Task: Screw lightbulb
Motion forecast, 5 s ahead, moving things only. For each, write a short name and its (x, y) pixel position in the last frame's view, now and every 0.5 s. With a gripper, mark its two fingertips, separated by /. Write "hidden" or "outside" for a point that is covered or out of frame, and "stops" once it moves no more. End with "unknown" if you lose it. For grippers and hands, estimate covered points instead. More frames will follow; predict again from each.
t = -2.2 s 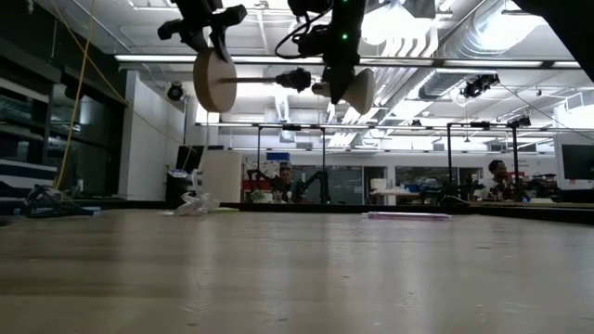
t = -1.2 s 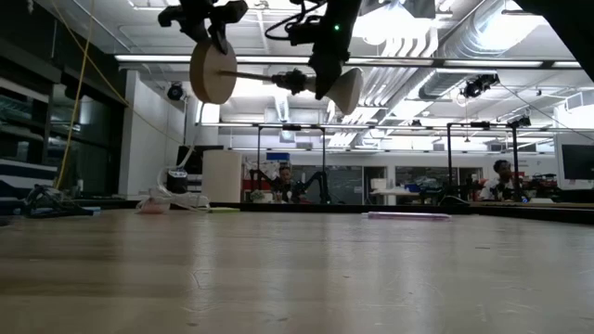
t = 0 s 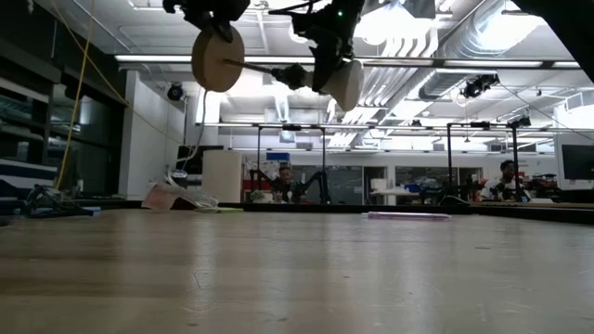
table lamp with round wooden base: (238, 64) (234, 61) (229, 53) (230, 47) (234, 45) (240, 34) (241, 30) (236, 39) (236, 44) (237, 48) (247, 66)
white lightbulb: (336, 83) (336, 82) (333, 75) (334, 69) (338, 66) (337, 56) (335, 55) (336, 63) (338, 66) (341, 66) (353, 71)
robot's left gripper: (227, 42)/(235, 44) (227, 36)/(236, 37) (214, 27)/(224, 26) (220, 24)/(229, 23) (229, 19)/(237, 18) (232, 8)/(240, 6) (233, 7)/(240, 6) (221, 19)/(230, 18) (220, 20)/(228, 19) (218, 26)/(226, 25) (225, 48)/(233, 48)
robot's right gripper: (312, 88)/(316, 90) (310, 85)/(314, 90) (302, 71)/(306, 77) (302, 66)/(305, 74) (306, 59)/(309, 70) (306, 42)/(307, 58) (302, 34)/(303, 51) (309, 56)/(310, 68) (310, 57)/(312, 70) (311, 58)/(313, 70) (324, 70)/(326, 80)

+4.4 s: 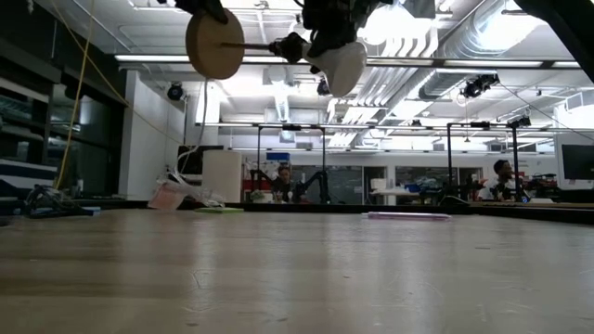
table lamp with round wooden base: (236, 45) (243, 60) (261, 88) (281, 118) (321, 154) (358, 182) (368, 176) stops
white lightbulb: (339, 66) (348, 69) (371, 79) (391, 77) (433, 119) (475, 166) (491, 184) hidden hidden (555, 195) (476, 195)
pink marker pen: (407, 216) (407, 216) (407, 216) (407, 216) (407, 216) (406, 216) (397, 215) stops
robot's left gripper: (218, 24)/(226, 23) (224, 44)/(233, 43) (232, 76)/(243, 76) (248, 119)/(262, 118) (256, 143)/(272, 140) (277, 137)/(293, 130) (273, 138)/(277, 137) (246, 128)/(246, 128) (251, 124)/(252, 123) (248, 130)/(259, 113) (247, 129)/(262, 108)
robot's right gripper: (311, 58)/(313, 70) (322, 65)/(323, 77) (348, 85)/(348, 92) (369, 91)/(369, 97) (377, 87)/(376, 94) (353, 82)/(352, 93) (354, 82)/(354, 92) (373, 34)/(375, 59) (548, 31)/(561, 50) outside/(582, 157) (523, 153)/(562, 156)

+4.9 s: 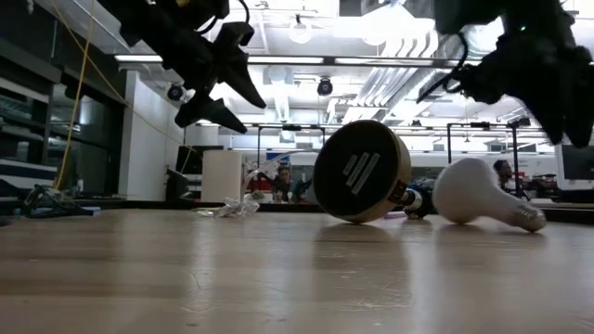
table lamp with round wooden base: (370, 174) (370, 174) (370, 174) (370, 174) (370, 174) (370, 174) (370, 174) (370, 174) (364, 173) (356, 174) (352, 137)
white lightbulb: (483, 195) (463, 193) (462, 190) (454, 192) (446, 191) (437, 186) (476, 99) (486, 41) (480, 30) (475, 29) (472, 28)
robot's left gripper: (247, 128)/(262, 107) (241, 133)/(255, 113) (233, 139)/(247, 120) (233, 139)/(247, 119) (234, 138)/(250, 117) (246, 122)/(260, 98) (307, 104)/(322, 86) (355, 157)/(374, 141) (376, 186)/(399, 172) (376, 192)/(388, 188) (379, 143)/(381, 142)
robot's right gripper: (551, 144)/(580, 147) (485, 177)/(514, 186) (548, 196)/(525, 204) (530, 224)/(491, 216) (453, 185)/(453, 194) (447, 232)/(452, 229) (496, 122)/(494, 129) (492, 62)/(491, 72) (486, 55)/(485, 66) (480, 55)/(480, 65) (475, 56)/(476, 65)

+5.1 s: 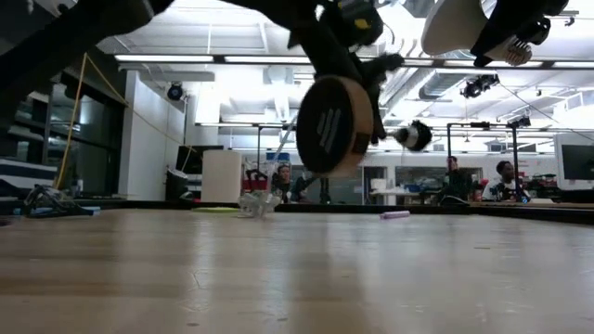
table lamp with round wooden base: (352, 128) (345, 91) (338, 54) (315, 37) (291, 84) (300, 117) (315, 150) (316, 157) stops
white lightbulb: (471, 28) (473, 25) (475, 22) (474, 22) (468, 24) (458, 29) (453, 30) (436, 18) (403, 2) (350, 2) (321, 2)
robot's left gripper: (375, 130)/(377, 129) (360, 68)/(362, 66) (362, 48)/(364, 47) (338, 25)/(339, 22) (300, 67)/(301, 64) (319, 114)/(321, 111) (338, 143)/(344, 139) (319, 127)/(331, 109) (259, 58)/(271, 35) (232, 19)/outside outside
robot's right gripper: (473, 55)/(475, 64) (466, 55)/(469, 63) (474, 49)/(478, 58) (472, 44)/(475, 53) (467, 52)/(473, 60) (452, 58)/(459, 63) (450, 60)/(457, 65) (443, 52)/(449, 59) outside/(394, 10) outside outside/(302, 6)

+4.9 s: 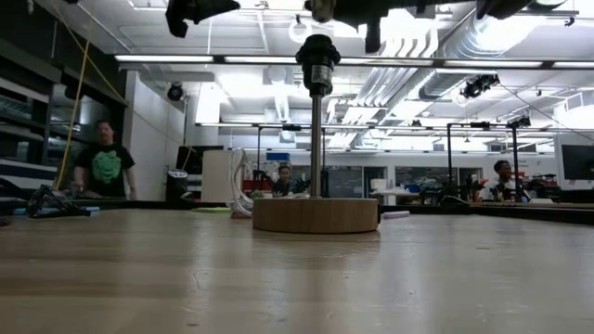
robot's right gripper: outside/(306, 2) (297, 5)/(302, 21) (300, 23)/(306, 37) (302, 23)/(308, 37) (302, 23)/(308, 36) (302, 23)/(308, 36) (301, 23)/(310, 46) (306, 3)/(316, 33) (344, 6)/(352, 33) (371, 8)/(378, 34) (370, 9)/(377, 33)

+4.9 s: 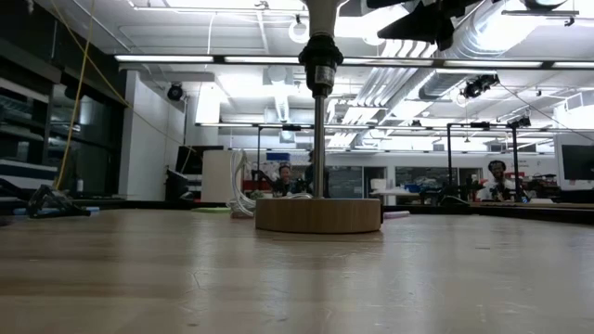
table lamp with round wooden base: (318, 157) (318, 157) (318, 157) (318, 157) (318, 157) (318, 157) (318, 157) (322, 155) (306, 148) stops
robot's right gripper: (369, 5)/(377, 34) (371, 36)/(372, 36) (349, 26)/(349, 26) outside outside outside (333, 11)/(333, 11) outside outside outside outside

